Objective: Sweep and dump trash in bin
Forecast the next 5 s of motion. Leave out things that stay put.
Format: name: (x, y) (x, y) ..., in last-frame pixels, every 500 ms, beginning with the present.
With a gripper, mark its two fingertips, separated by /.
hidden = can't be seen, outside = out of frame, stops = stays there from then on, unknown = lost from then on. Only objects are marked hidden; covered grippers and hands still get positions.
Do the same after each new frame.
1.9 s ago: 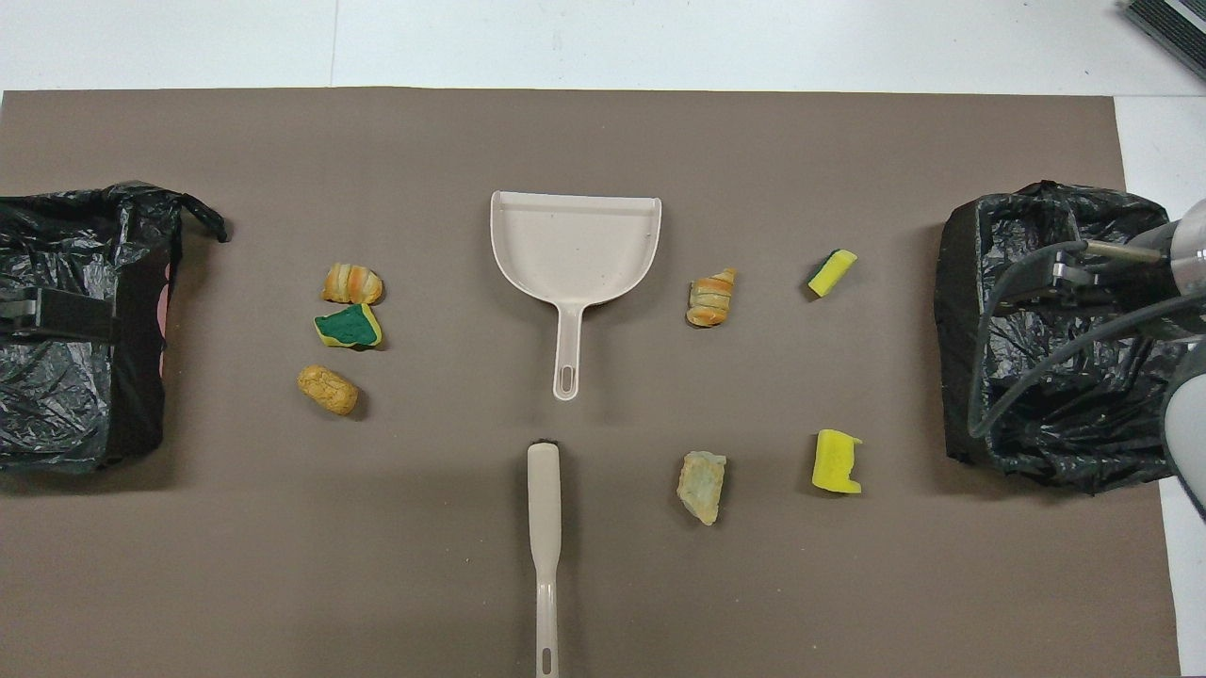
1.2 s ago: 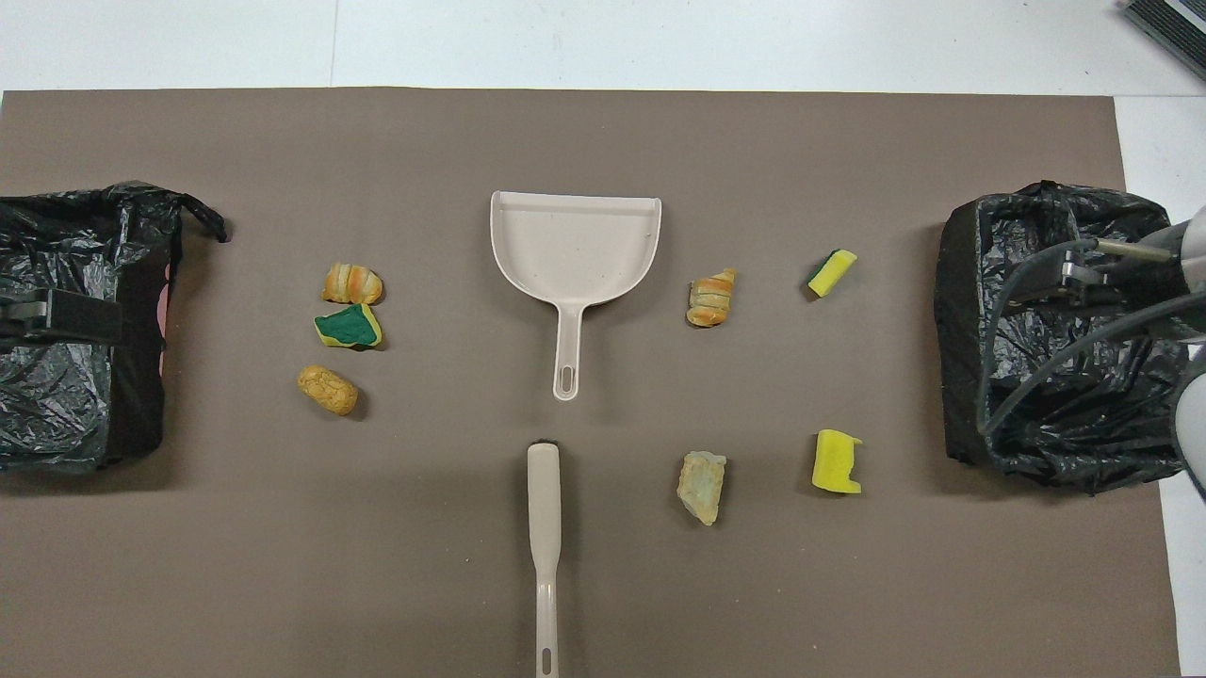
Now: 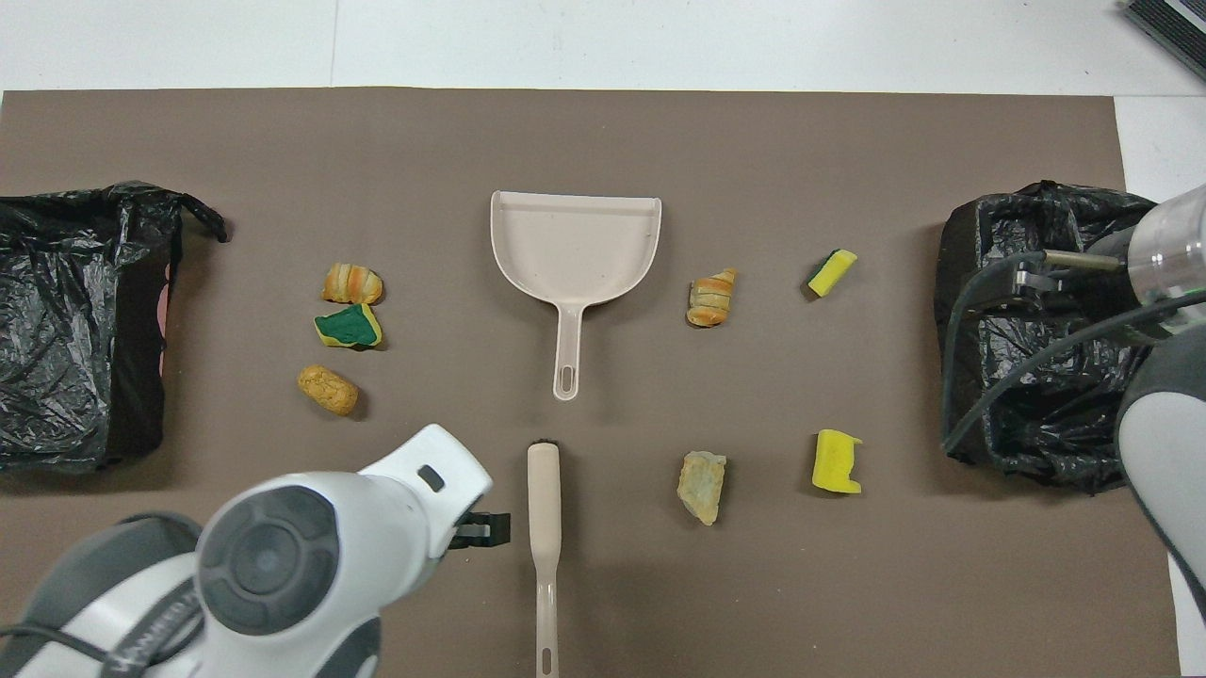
beige dustpan: (573, 271) (573, 271) (573, 271) (573, 271) (573, 271) (573, 271) (571, 268) (568, 263) (564, 260) (543, 282) (548, 305)
beige hand brush: (545, 557) (545, 557) (545, 557) (526, 560) (421, 518) (284, 457) (246, 421) (261, 408) (279, 396) (324, 393) (309, 362)
green and yellow sponge piece: (349, 328) (349, 328) (349, 328) (349, 328) (349, 328) (349, 328) (349, 328) (349, 328) (350, 328) (375, 326) (384, 324)
golden brown nugget: (328, 390) (328, 390) (328, 390) (328, 390) (328, 390) (328, 390) (328, 390) (328, 390) (331, 390) (376, 395) (381, 394)
robot's left gripper: (484, 521)/(399, 522) (574, 589)/(501, 584) (593, 619)/(523, 615) (540, 626)/(519, 625) (458, 600)/(436, 601) (304, 531)/(281, 532) (235, 446)/(213, 448) (247, 438)/(225, 441) (295, 452)/(274, 456) (356, 454)/(335, 458) (325, 418)/(304, 422)
robot's right gripper: (1068, 330)/(965, 312) (1035, 321)/(932, 308) (876, 286)/(785, 284) (761, 263)/(677, 262) (661, 288)/(583, 284) (599, 312)/(527, 312) (592, 333)/(527, 334) (576, 331)/(548, 331) (571, 327)/(548, 326) (584, 344)/(563, 356) (614, 337)/(601, 357)

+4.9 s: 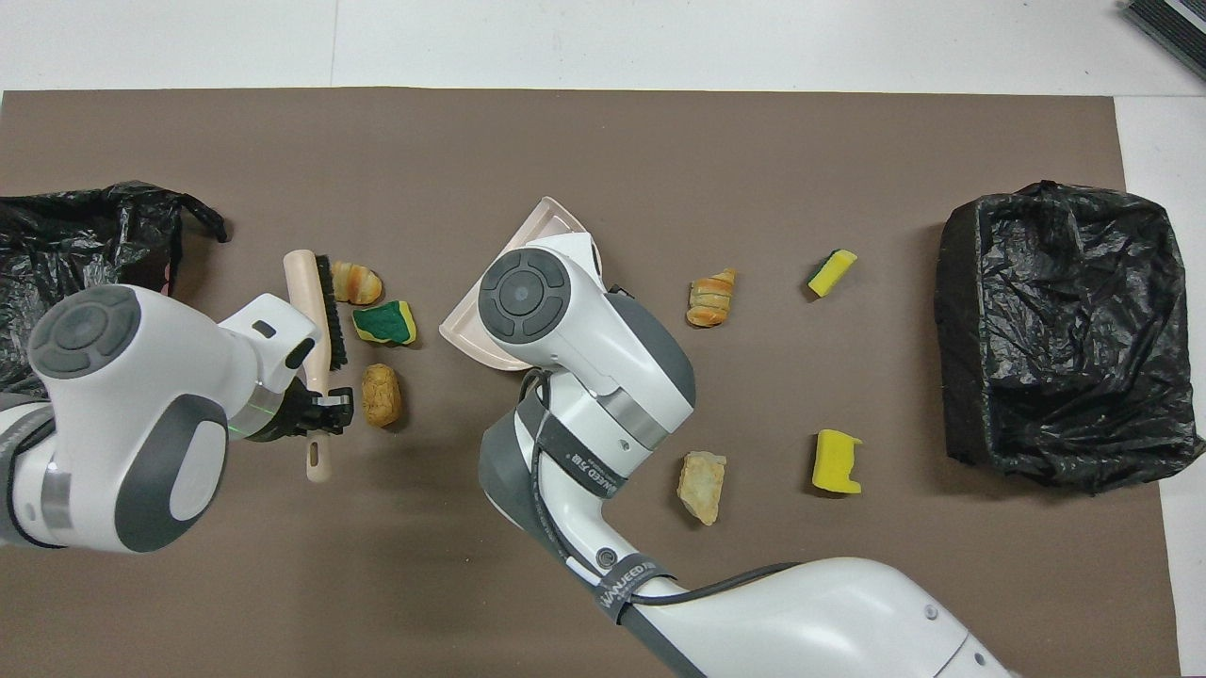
beige dustpan: (546, 301) (563, 328) (563, 348) (562, 357) (562, 358) (562, 358) (562, 358) (562, 358) (563, 359) (567, 358) (580, 343)
beige hand brush: (313, 362) (279, 362) (288, 348) (334, 347) (428, 381) (432, 409) (365, 470) (395, 483) (460, 463) (473, 455) (433, 469)
striped croissant: (352, 284) (352, 284) (352, 284) (378, 289) (468, 324) (509, 344) (511, 347) (511, 347) (516, 345) (523, 342) (532, 328)
green and yellow sponge piece: (384, 324) (384, 324) (384, 324) (398, 330) (483, 363) (532, 385) (539, 390) (539, 390) (550, 386) (565, 380) (581, 365)
golden brown nugget: (381, 394) (381, 394) (381, 394) (387, 396) hidden (432, 416) (432, 416) (446, 415) (492, 401) (526, 389) (536, 377)
robot's left gripper: (335, 422)/(314, 426) (287, 423)/(267, 425) (290, 411)/(270, 411) (347, 401)/(327, 402) (435, 442)/(416, 440) (472, 469)/(452, 469) (371, 537)/(349, 543) (414, 542)/(394, 547) (506, 517)/(487, 519) (502, 515)/(482, 517) (436, 523)/(415, 525)
robot's right gripper: (609, 339)/(595, 358) (633, 328)/(629, 351) (632, 331)/(634, 354) (634, 334)/(637, 357) (634, 335)/(637, 358) (634, 335)/(637, 358) (634, 335)/(637, 358) (635, 337)/(638, 360) (635, 337)/(638, 360) (636, 337)/(639, 360) (654, 321)/(656, 344)

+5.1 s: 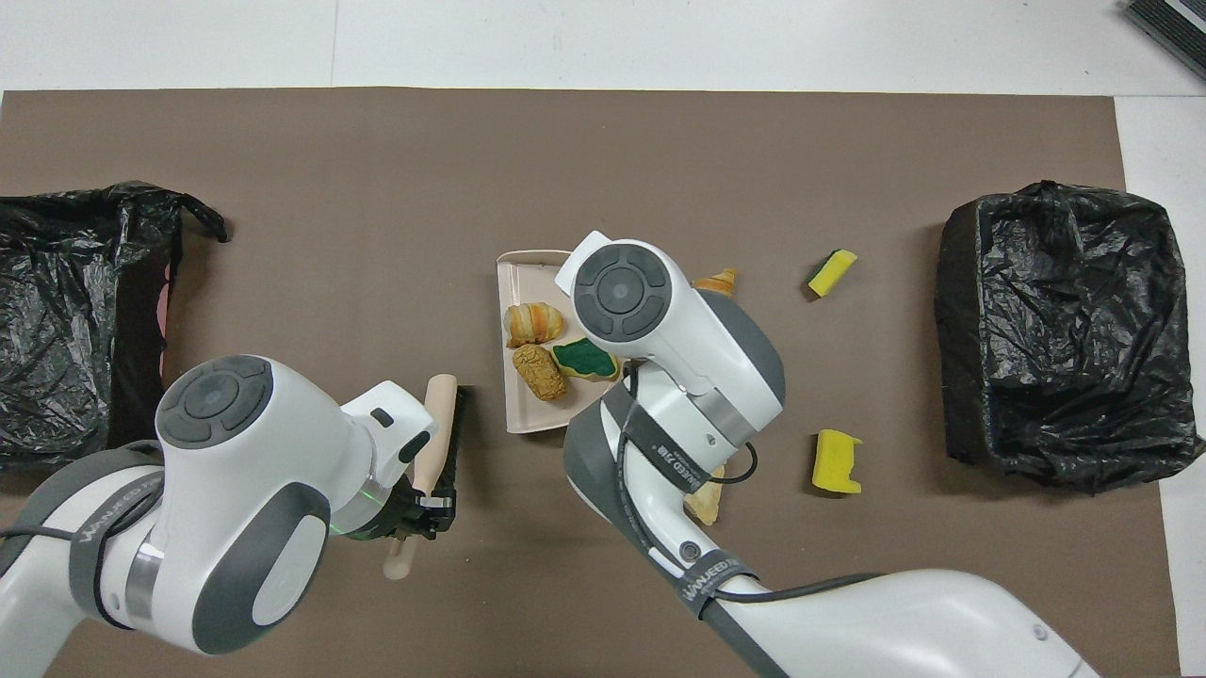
beige dustpan: (584, 337) (633, 304) (730, 273) (919, 275) (1083, 296) (1136, 308) (1132, 306) (1145, 296) (1153, 286) (1143, 277) (1148, 270)
beige hand brush: (426, 475) (430, 472) (466, 496) (473, 503) (477, 507) stops
striped croissant: (535, 324) (576, 288) (670, 252) (856, 254) (1023, 275) (1084, 290) (1076, 291) (1027, 294) (1006, 294) stops
green and yellow sponge piece: (586, 360) (636, 327) (728, 304) (914, 309) (1084, 331) (1150, 342) (1144, 336) (1136, 332) hidden hidden hidden
golden brown nugget: (539, 373) (585, 342) (676, 313) (866, 320) (1037, 343) (1091, 357) (1077, 361) (1033, 372) (1016, 377) stops
robot's left gripper: (431, 526)/(409, 528) (437, 525)/(417, 527) (480, 556)/(460, 557) (493, 565)/(475, 567) (490, 566)/(476, 567) (515, 563)/(446, 569) (482, 492)/(410, 506) (384, 428)/(310, 443) (263, 392)/(182, 402) (164, 366)/(65, 374) (124, 361)/(15, 370)
robot's right gripper: (660, 314)/(662, 338) (719, 285)/(720, 311) (834, 268)/(831, 296) (1022, 259)/(1017, 288) outside outside outside outside outside outside outside

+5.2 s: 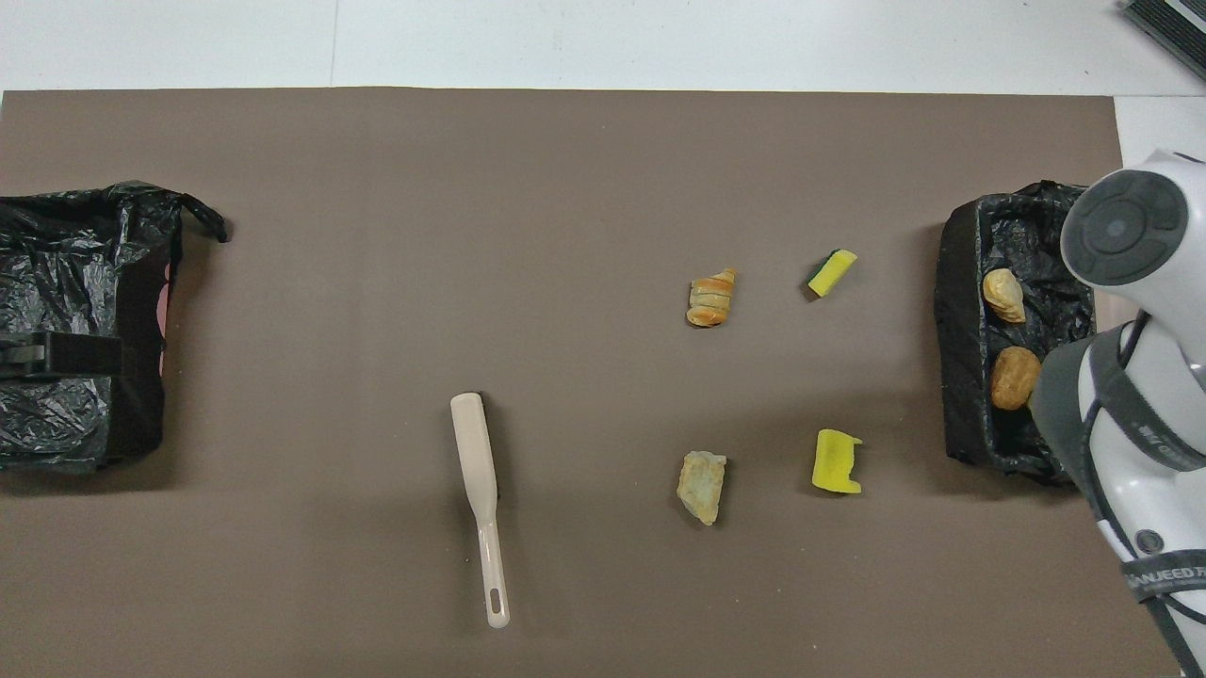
beige dustpan: (1149, 267) (1104, 245) (920, 187) (762, 132) (612, 161) (557, 224) (520, 249) (502, 260) (510, 264) (520, 260) (523, 260)
robot's left gripper: (123, 360)/(13, 368) (98, 377)/outside (99, 383)/outside (95, 389)/outside stops
robot's right gripper: outside outside (1033, 225)/(1014, 253) (826, 200)/(803, 219) (649, 250)/(625, 258) (577, 296)/(553, 298) (536, 320)/(513, 321) (521, 330)/(498, 332) (528, 333)/(505, 335) (541, 327)/(518, 329) (535, 318)/(510, 319)

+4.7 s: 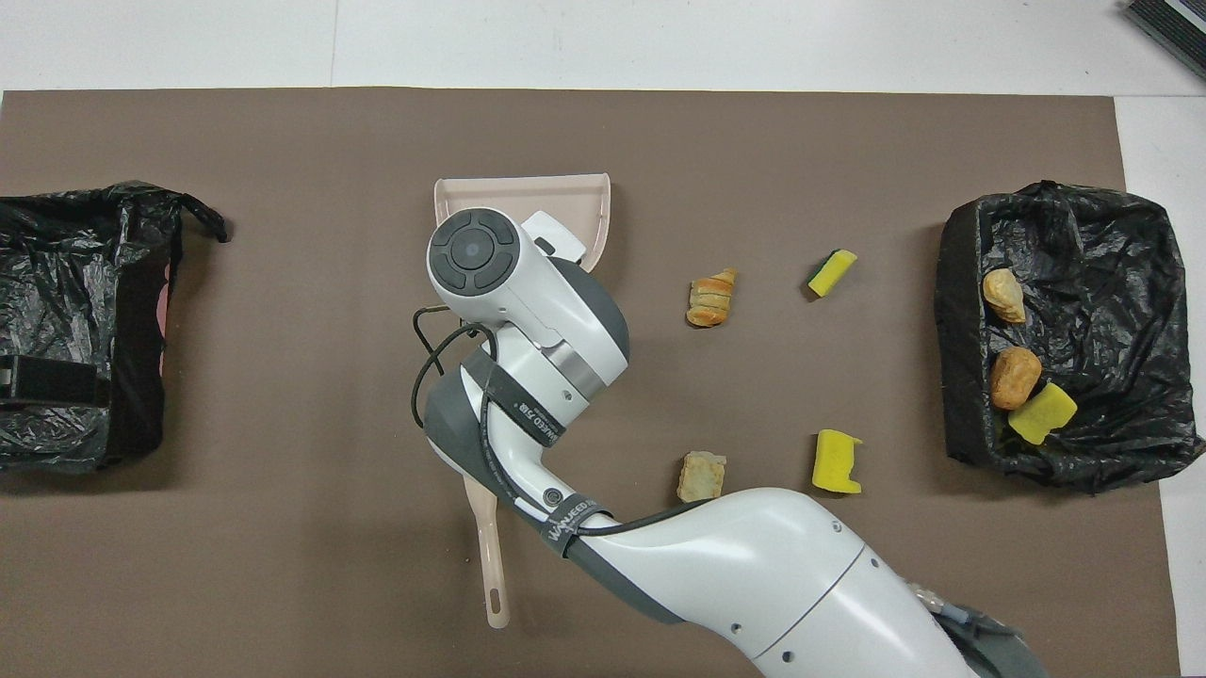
beige hand brush: (482, 508) (482, 508) (482, 508) (482, 508) hidden (482, 508) (482, 508) (482, 508) (483, 505) (496, 497) (532, 507)
robot's left gripper: (95, 391)/outside (95, 391)/outside (95, 391)/outside (95, 391)/outside (95, 391)/outside (95, 391)/outside (146, 303)/(36, 311) (386, 261)/(296, 273) (484, 259)/(406, 269) (535, 288)/(461, 295) (538, 294)/(466, 308)
robot's right gripper: (540, 324)/(517, 326) (533, 316)/(505, 318) (522, 315)/(486, 317) (513, 334)/(461, 336) (520, 409)/(452, 413) (517, 526)/(454, 535) (531, 563)/(472, 576) (520, 581)/(466, 596) (508, 576)/(482, 583) (510, 558)/(490, 562) (560, 590)/(540, 590)

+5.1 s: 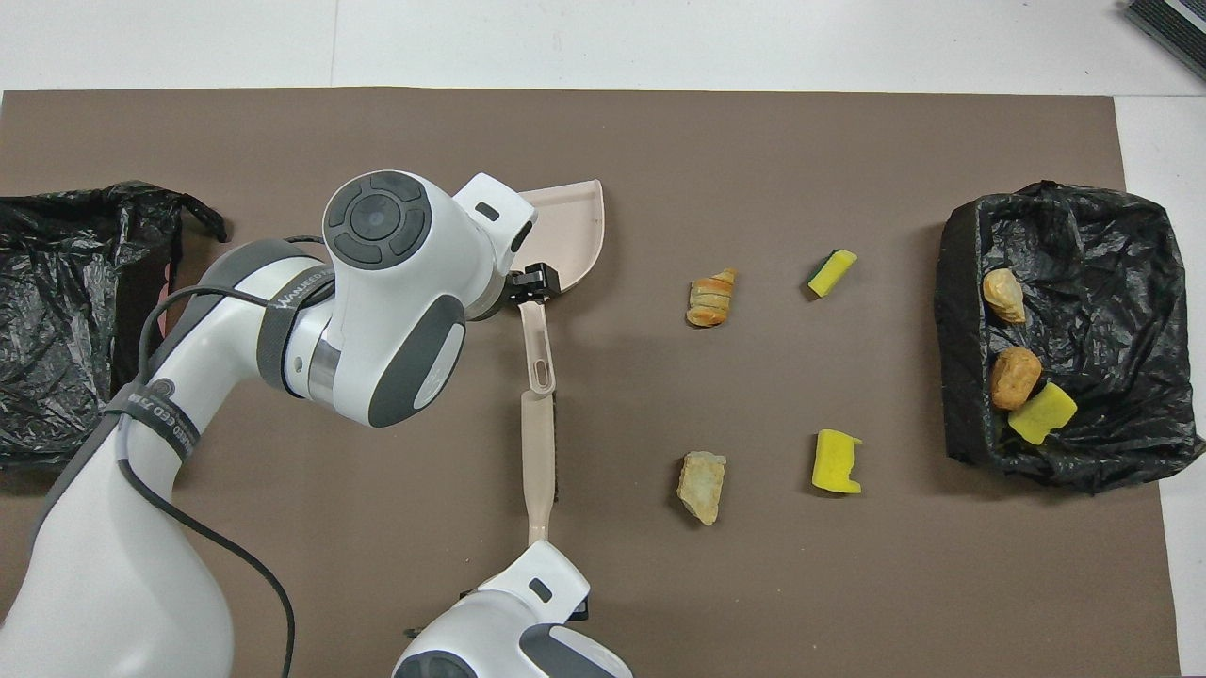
beige dustpan: (524, 266) (524, 266) (524, 266) (524, 266) (520, 257) (506, 261) (482, 328) (467, 372) (466, 385) stops
beige hand brush: (539, 510) (658, 510) (758, 541) (804, 546) (828, 559) (758, 494) (715, 484) (691, 491) (687, 568) (671, 591) (632, 524)
notched yellow sponge piece: (837, 461) (837, 461) (837, 461) (837, 461) (837, 461) (792, 384) (751, 358) (727, 347) stops
pale pastry wedge: (701, 486) (701, 486) (701, 486) (701, 486) (701, 486) (701, 486) hidden hidden (688, 552) (683, 552) (618, 475)
robot's left gripper: (540, 296)/(469, 310) (562, 323)/(492, 335) (580, 348)/(516, 360) (548, 359)/(525, 363) (504, 347)/(480, 341) (408, 362)/(390, 343) (351, 396)/(340, 373) (346, 442)/(338, 418) stops
robot's right gripper: (571, 594)/(551, 593) (664, 595)/(642, 590) (723, 626)/(704, 613) (799, 627)/(782, 611) (754, 608)/(737, 593) (714, 536)/(696, 524) (675, 521)/(656, 511) (653, 600)/(635, 584) (631, 661)/(615, 643) (606, 643)/(592, 626) (575, 582)/(561, 567)

